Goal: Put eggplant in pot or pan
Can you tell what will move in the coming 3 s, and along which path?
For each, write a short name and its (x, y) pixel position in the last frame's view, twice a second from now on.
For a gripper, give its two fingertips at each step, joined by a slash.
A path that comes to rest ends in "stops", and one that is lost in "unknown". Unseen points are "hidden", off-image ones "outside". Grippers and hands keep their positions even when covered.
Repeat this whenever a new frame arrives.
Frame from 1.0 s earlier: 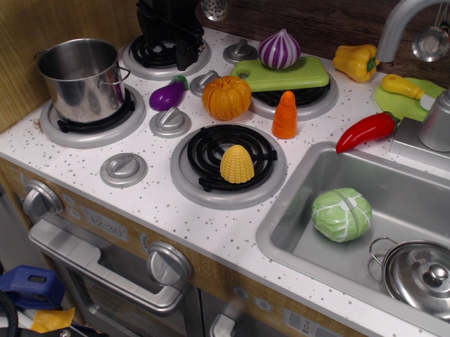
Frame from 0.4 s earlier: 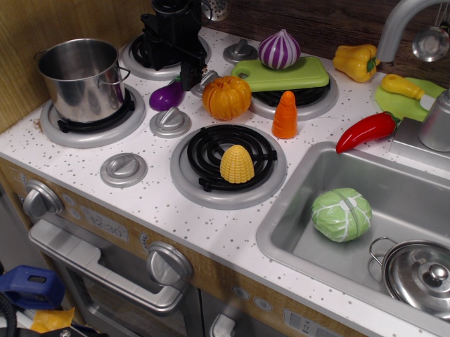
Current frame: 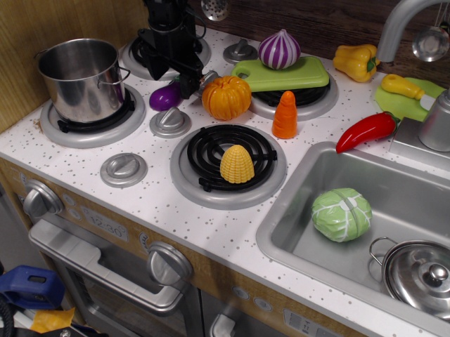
purple toy eggplant: (169, 95) (166, 94) (166, 95) (169, 72) (165, 54) (124, 41) (77, 41)
black robot gripper: (157, 79)/(186, 98) (153, 88)/(182, 103) (159, 91)/(181, 101) (162, 67)/(185, 79) (157, 48)/(183, 62) (119, 36)/(142, 50) (75, 37)/(97, 52)

